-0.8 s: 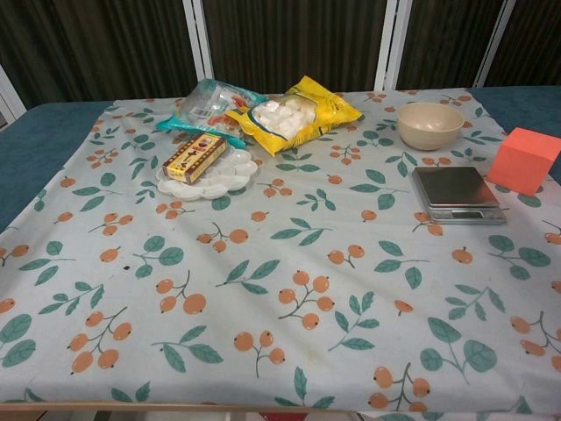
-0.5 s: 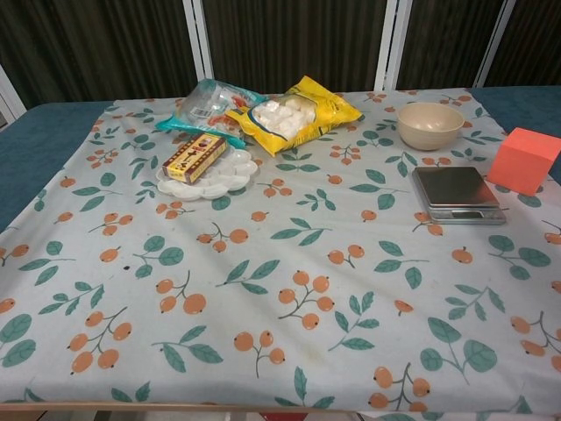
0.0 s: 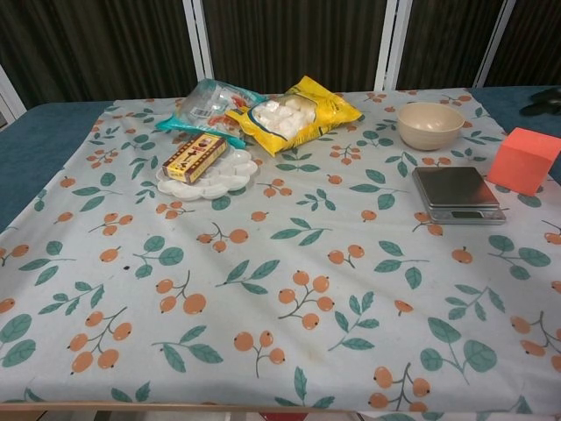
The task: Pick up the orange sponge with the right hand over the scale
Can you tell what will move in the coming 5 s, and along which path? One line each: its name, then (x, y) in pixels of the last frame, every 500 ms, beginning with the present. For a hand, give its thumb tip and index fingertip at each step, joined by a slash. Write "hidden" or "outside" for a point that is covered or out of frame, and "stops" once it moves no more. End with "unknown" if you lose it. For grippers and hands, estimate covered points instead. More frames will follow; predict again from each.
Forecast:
orange sponge cube: (524, 161) (524, 161) (524, 161) (524, 161) (524, 161) (524, 161) (524, 161) (524, 161) (524, 161) (529, 165) (529, 133)
right robot hand: (559, 180)/(520, 111) (490, 212)/(463, 177) (458, 229)/(437, 207) (456, 233)/(436, 213) (456, 235)/(437, 215) (460, 235)/(440, 214) (496, 204)/(461, 144) (527, 181)/(483, 105) (536, 184)/(491, 117) (536, 190)/(512, 146) (535, 160)/(517, 111)

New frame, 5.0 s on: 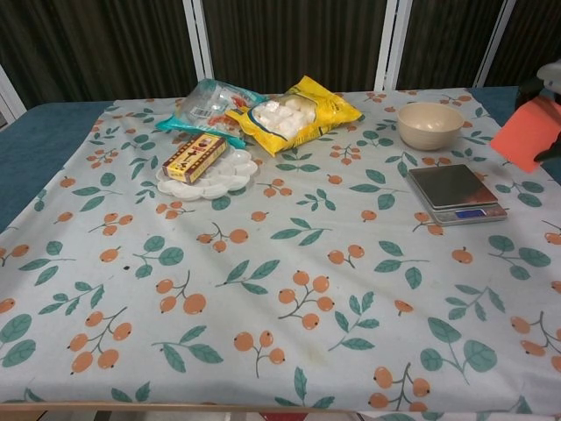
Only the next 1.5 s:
orange sponge cube: (529, 133) (472, 144) (460, 164) (454, 167)
right robot hand: (535, 160)/(517, 111) (476, 169)/(457, 121) (467, 189)/(433, 126) (484, 175)/(442, 102)

